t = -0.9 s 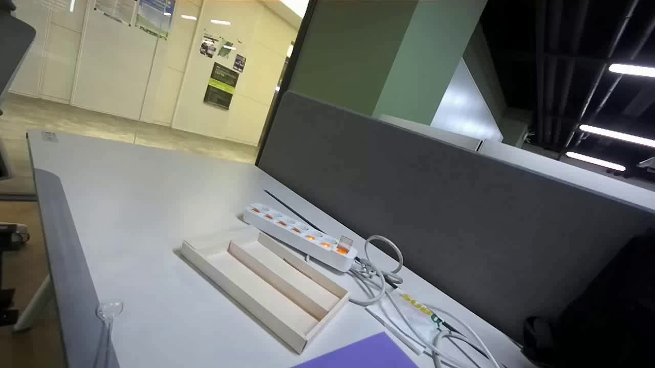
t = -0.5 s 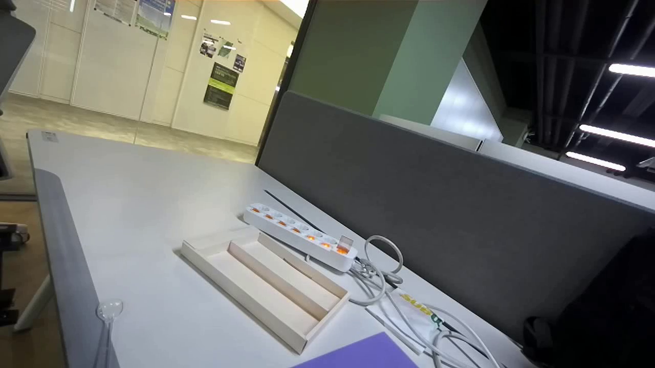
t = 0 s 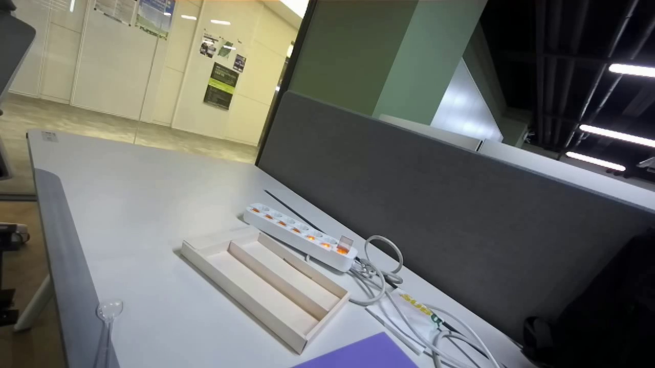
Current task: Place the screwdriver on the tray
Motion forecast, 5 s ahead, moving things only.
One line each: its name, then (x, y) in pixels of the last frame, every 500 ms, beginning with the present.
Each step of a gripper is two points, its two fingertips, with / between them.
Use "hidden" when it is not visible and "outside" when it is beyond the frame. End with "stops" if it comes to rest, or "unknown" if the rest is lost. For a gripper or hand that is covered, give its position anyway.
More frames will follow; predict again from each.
gripper: outside outside (636, 47)/(440, 62) (493, 166)/(403, 140) (466, 176)/(394, 148) (453, 229)/(391, 189) (415, 315)/(376, 262) (382, 362)/(359, 302) outside/(351, 314) outside/(358, 335) outside/(357, 358)

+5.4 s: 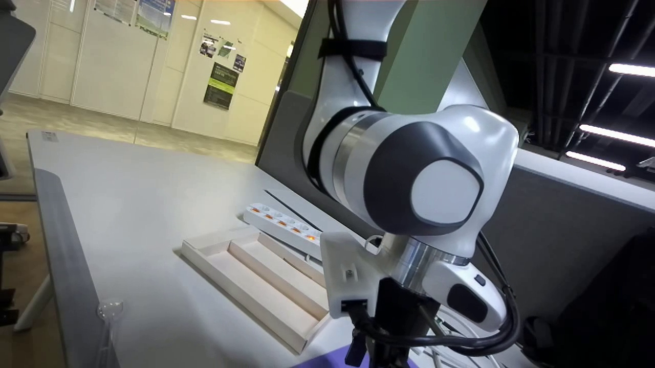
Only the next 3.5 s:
gripper: outside/(352, 367) outside outside (352, 354)/(349, 344) (339, 300)/(338, 292) (332, 301)/(331, 293) (333, 318)/(333, 310) (333, 322)/(333, 306)

